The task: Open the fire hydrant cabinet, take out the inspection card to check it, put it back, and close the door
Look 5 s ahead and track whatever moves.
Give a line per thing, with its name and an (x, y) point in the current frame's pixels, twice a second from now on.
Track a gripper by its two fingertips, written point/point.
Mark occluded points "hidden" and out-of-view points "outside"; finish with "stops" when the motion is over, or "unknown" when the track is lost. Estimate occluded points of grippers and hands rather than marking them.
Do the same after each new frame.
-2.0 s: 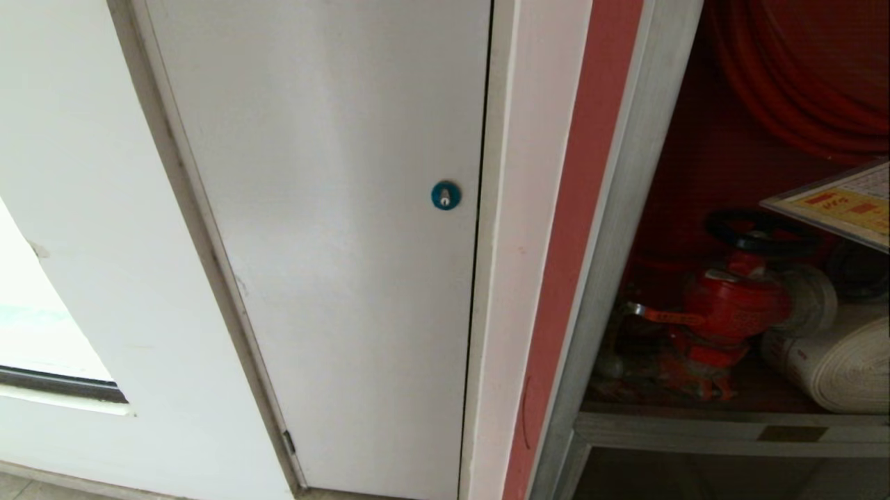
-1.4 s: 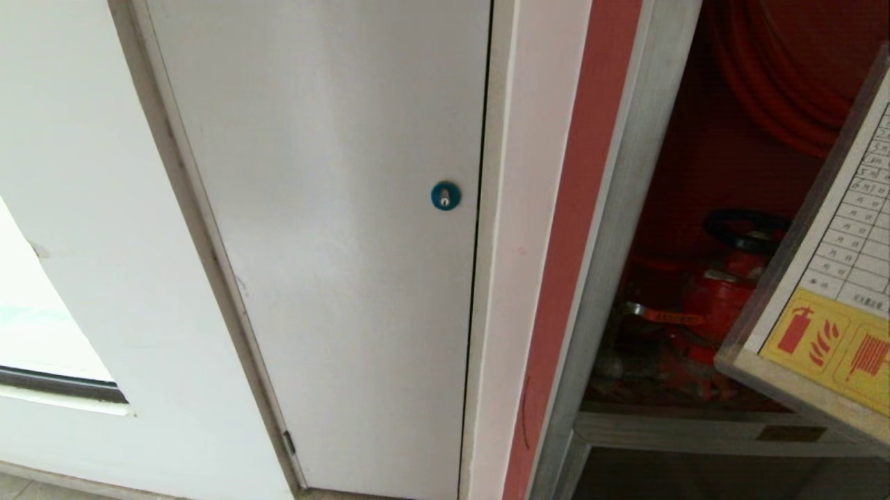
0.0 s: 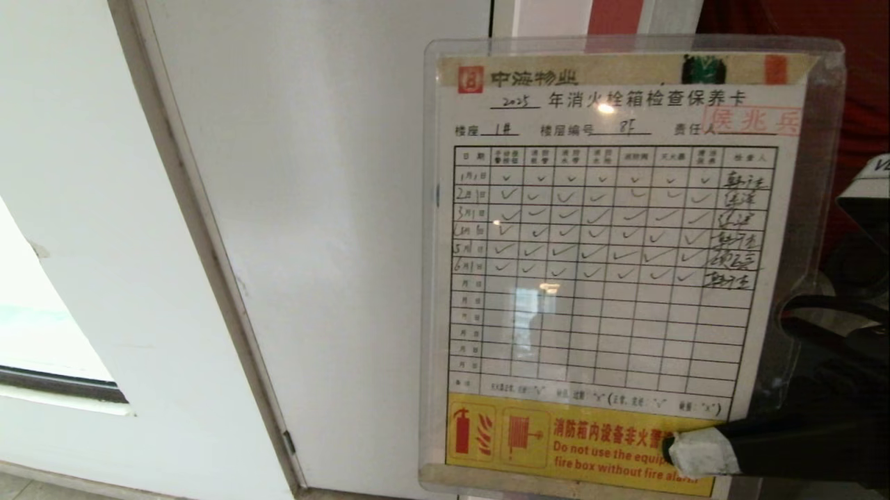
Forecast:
laminated inspection card: (629, 268) (571, 307) (565, 319) (583, 317) (617, 324) (650, 325) (704, 331) (735, 279) (787, 185) (834, 173) (832, 179)
right gripper: (666, 449)/(676, 457) (630, 467)/(639, 476) (633, 482)/(643, 488) (657, 496)/(667, 497) outside outside outside outside (833, 394)/(841, 412) outside outside

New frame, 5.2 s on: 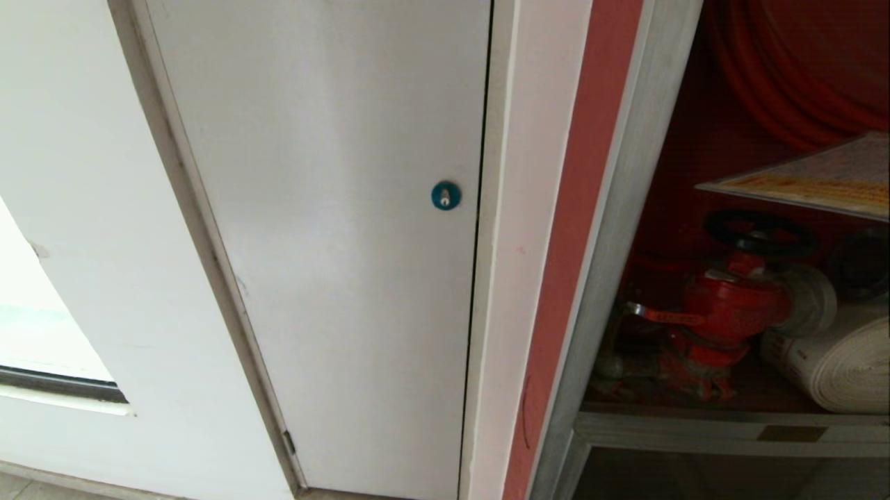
laminated inspection card: (832, 182) (813, 202) (790, 210) (780, 212) (772, 212) (764, 213) (756, 213) (749, 215) (748, 223) stops
right gripper: outside (844, 200)/(847, 214) (808, 204)/(810, 218) (782, 202)/(784, 215) (757, 200)/(759, 212) (734, 199)/(735, 210) (724, 200)/(725, 211) (714, 189)/(713, 219) (701, 178)/(701, 242) (691, 189)/(695, 268) (720, 239)/(736, 308)

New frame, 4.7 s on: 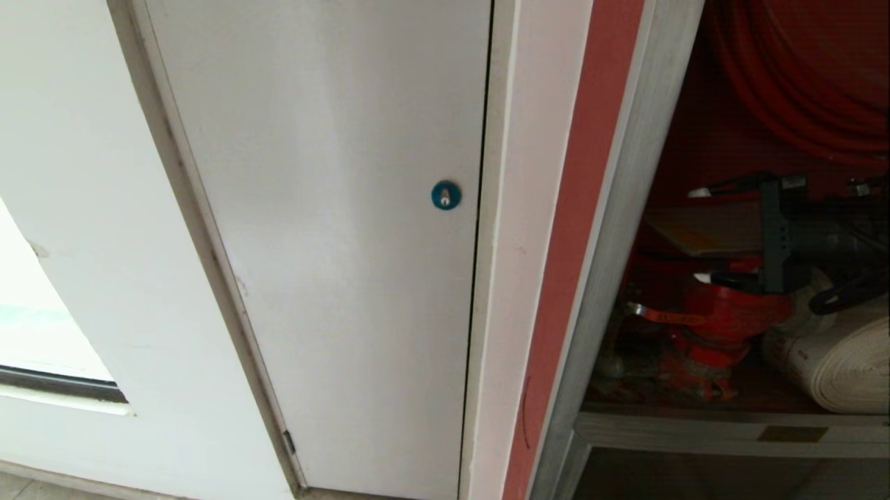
right gripper: (688, 194)/(694, 276) (735, 261)/(756, 324) (782, 328)/(819, 372) (812, 330)/(825, 345) (758, 281)/(766, 292) (717, 266)/(724, 276) (717, 266)/(724, 277) (719, 268)/(727, 278) (752, 275)/(761, 287) (868, 267)/(876, 282) outside

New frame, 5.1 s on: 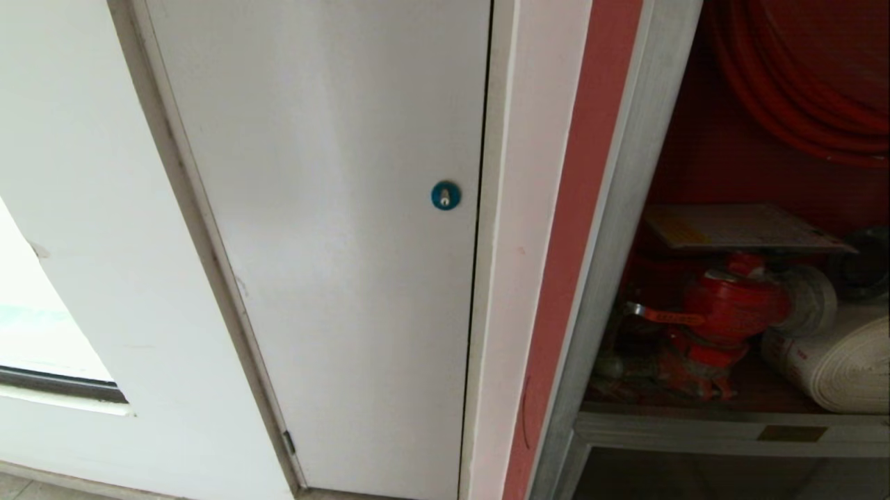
laminated inspection card: (747, 228) (747, 228) (747, 228) (747, 228) (747, 228) (747, 228) (747, 228) (746, 227) (743, 225) (711, 211) (670, 191)

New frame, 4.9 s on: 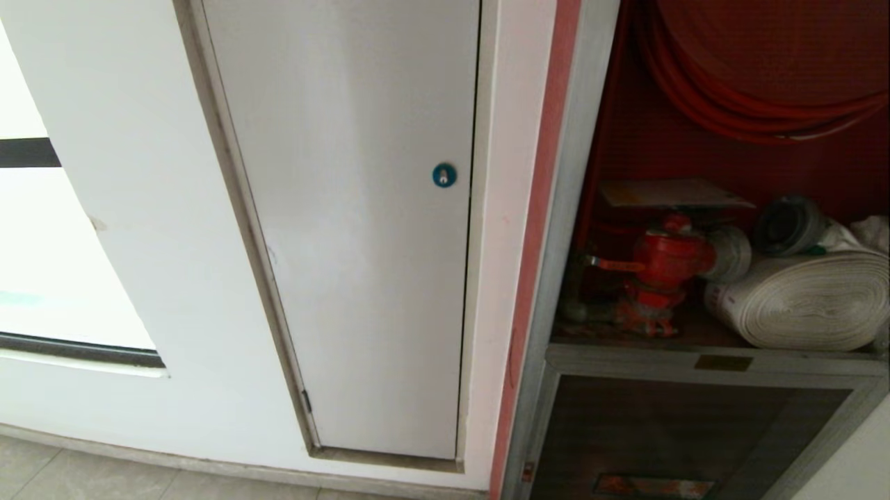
laminated inspection card: (674, 193) (641, 177) (617, 165) (609, 161) stops
metal-framed glass cabinet door: hidden (884, 285) (876, 243) (871, 229) stops

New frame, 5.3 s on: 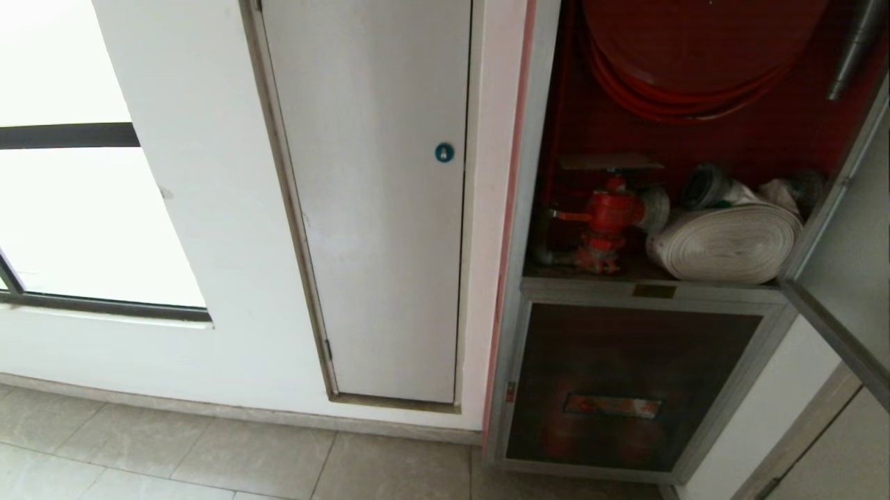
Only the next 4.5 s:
metal-framed glass cabinet door: (871, 229) (871, 229) (871, 229) (870, 233) (867, 238) (863, 242) (854, 231) (823, 184) (763, 137) (723, 114)
right gripper: outside outside outside outside outside outside outside (859, 138)/(855, 147) (739, 131)/(736, 140) (651, 135)/(649, 142)

